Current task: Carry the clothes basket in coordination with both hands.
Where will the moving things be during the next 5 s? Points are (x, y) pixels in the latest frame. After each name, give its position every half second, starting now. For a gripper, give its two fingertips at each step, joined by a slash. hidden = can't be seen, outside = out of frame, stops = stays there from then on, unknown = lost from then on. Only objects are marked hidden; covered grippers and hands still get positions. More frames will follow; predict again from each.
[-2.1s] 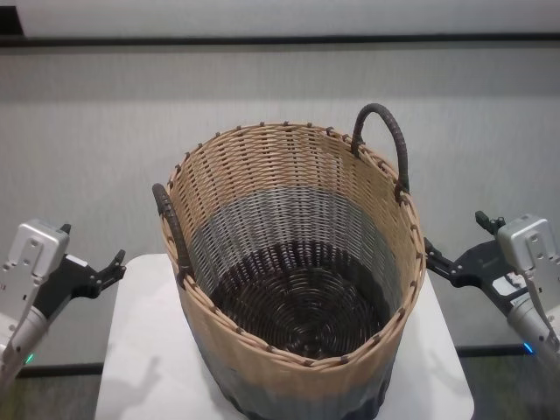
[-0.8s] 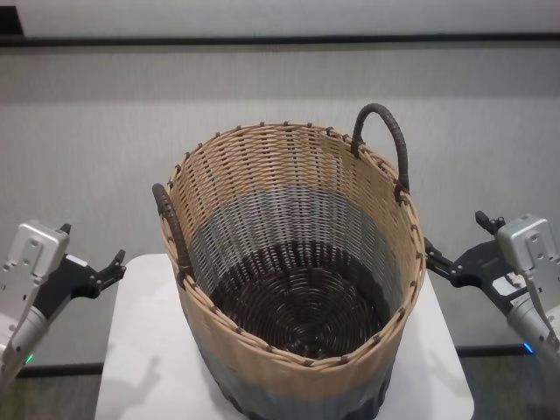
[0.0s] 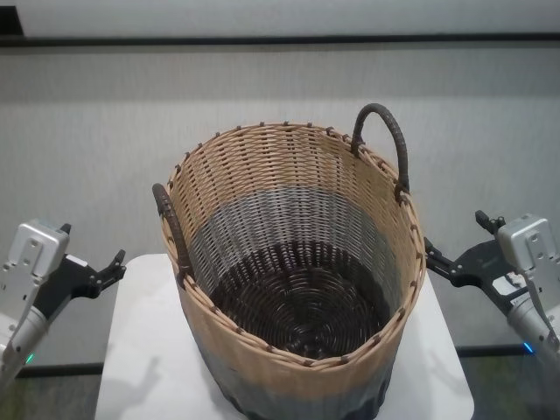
robot's left gripper: (70, 217)/(121, 242) (70, 217)/(121, 242) (71, 217)/(122, 243) (79, 217)/(128, 245) (89, 219)/(138, 248) (118, 215)/(164, 246) (161, 213)/(206, 251) (192, 219)/(236, 261) (206, 220)/(249, 261) (215, 210)/(260, 250) (201, 205)/(254, 240)
robot's right gripper: (423, 242)/(471, 217) (423, 242)/(472, 217) (423, 244)/(471, 219) (430, 256)/(477, 232) (456, 261)/(502, 239) (484, 241)/(528, 223) (478, 223)/(518, 206) (454, 213)/(493, 196) (431, 198)/(471, 182) (417, 185)/(456, 169) (418, 182)/(458, 166)

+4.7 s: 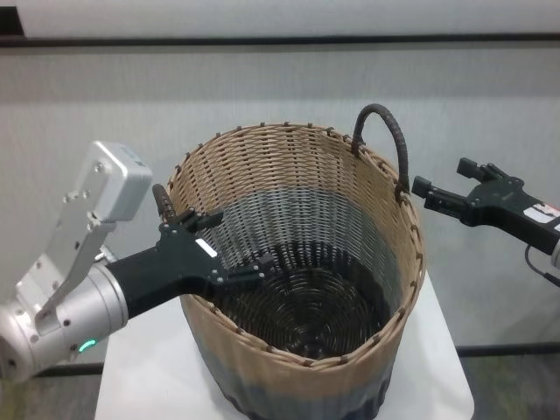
robot's left gripper: (214, 207)/(262, 246) (186, 205)/(241, 237) (163, 206)/(219, 231) (140, 199)/(196, 222) (137, 191)/(193, 212) (144, 190)/(198, 208) (145, 189)/(198, 206) (140, 189)/(194, 205) (136, 190)/(189, 206) stops
robot's right gripper: (416, 183)/(456, 167) (420, 182)/(460, 166) (421, 180)/(462, 164) (417, 183)/(458, 167) (408, 186)/(448, 169) (398, 186)/(438, 169) (396, 181)/(438, 163) (393, 172)/(436, 154) (385, 159)/(428, 141) (378, 156)/(421, 139) (367, 155)/(409, 139)

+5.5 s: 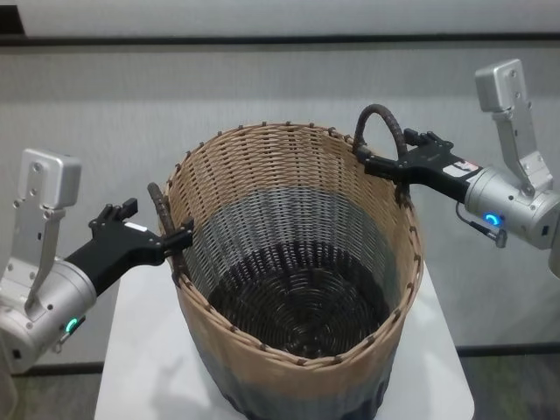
wicker clothes basket: (291, 267) (291, 267) (291, 267) (290, 267) (287, 266) (283, 266) (282, 265) (278, 264) (271, 255) (261, 241) (255, 242)
robot's left gripper: (134, 192)/(188, 209) (134, 192)/(187, 209) (135, 192)/(188, 209) (138, 193)/(185, 208) (147, 195)/(177, 205) (153, 198)/(168, 203) (155, 199)/(165, 203) (153, 197)/(163, 200) (140, 182)/(150, 185) (127, 152)/(139, 155) (124, 123)/(136, 127)
robot's right gripper: (358, 155)/(399, 138) (357, 156)/(398, 139) (358, 155)/(399, 138) (361, 153)/(395, 139) (369, 150)/(389, 142) (378, 148)/(384, 145) (381, 148)/(383, 147) (381, 146)/(382, 146) (377, 130)/(378, 130) (369, 114)/(371, 113) (372, 118)/(373, 117)

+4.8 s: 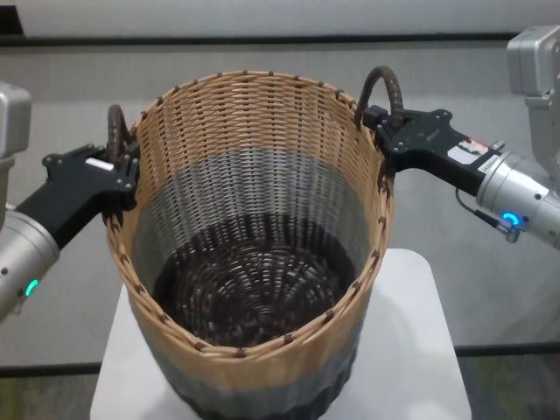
wicker clothes basket: (252, 240) (257, 244) (264, 241) stops
robot's left gripper: (124, 135)/(136, 139) (128, 118)/(140, 122) (136, 118)/(148, 122) stops
robot's right gripper: (368, 115)/(370, 114) (378, 118)/(380, 117) (386, 110)/(388, 109) stops

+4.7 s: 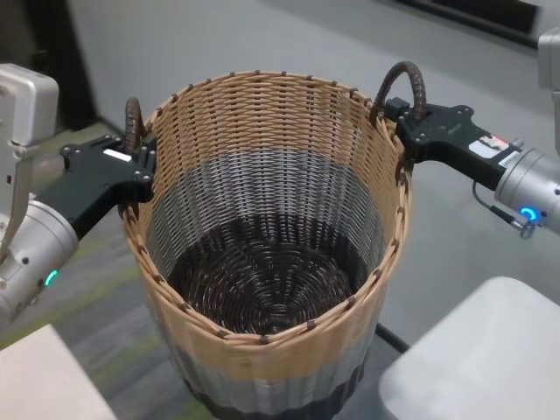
wicker clothes basket: (267, 240) (267, 240) (267, 240) (267, 240) (267, 240) (265, 238) (254, 236) (237, 243) (218, 256) (200, 270) (188, 277)
robot's left gripper: (137, 119)/(149, 124) (137, 119)/(149, 124) (137, 119)/(149, 124) (137, 119)/(149, 124) (137, 119)/(149, 124) (133, 118)/(145, 123) (111, 123)/(123, 126) (81, 140)/(93, 143) (69, 164)/(80, 166) (66, 177)/(77, 179) (60, 177)/(71, 179)
robot's right gripper: (386, 107)/(388, 106) (386, 107)/(388, 106) (386, 107)/(388, 106) (386, 107)/(388, 106) (386, 107)/(388, 106) (384, 104)/(386, 103) (373, 101)/(375, 100) (348, 113)/(350, 112) (323, 138)/(324, 137) (305, 160)/(307, 159) (292, 169)/(293, 168)

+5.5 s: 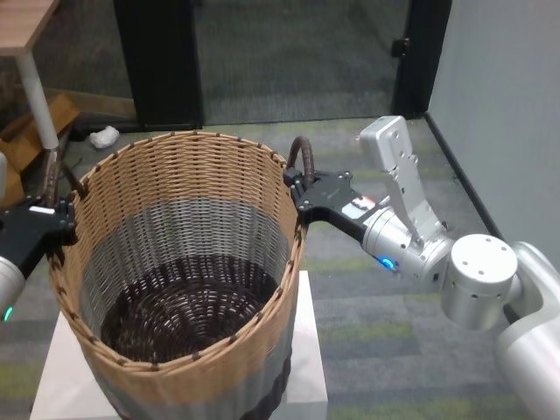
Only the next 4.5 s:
wicker clothes basket: (179, 278) (175, 280) (170, 281) (170, 286) (170, 291) (171, 292) (170, 292) (169, 292) (165, 294) (163, 295)
robot's left gripper: (51, 178)/(62, 180) (44, 179)/(55, 181) (47, 183)/(58, 185) (49, 198)/(60, 200) (49, 211)/(59, 212) (53, 212)/(63, 214) (51, 212)/(62, 214) (46, 210)/(66, 213) (37, 207)/(76, 214) (28, 206)/(82, 215)
robot's right gripper: (282, 177)/(284, 176) (272, 183)/(274, 182) (264, 183)/(266, 182) (264, 189)/(266, 188) (263, 197)/(265, 196) (262, 200)/(263, 199) (261, 200)/(264, 198) (256, 201)/(266, 195) (248, 205)/(271, 190) (243, 209)/(277, 186)

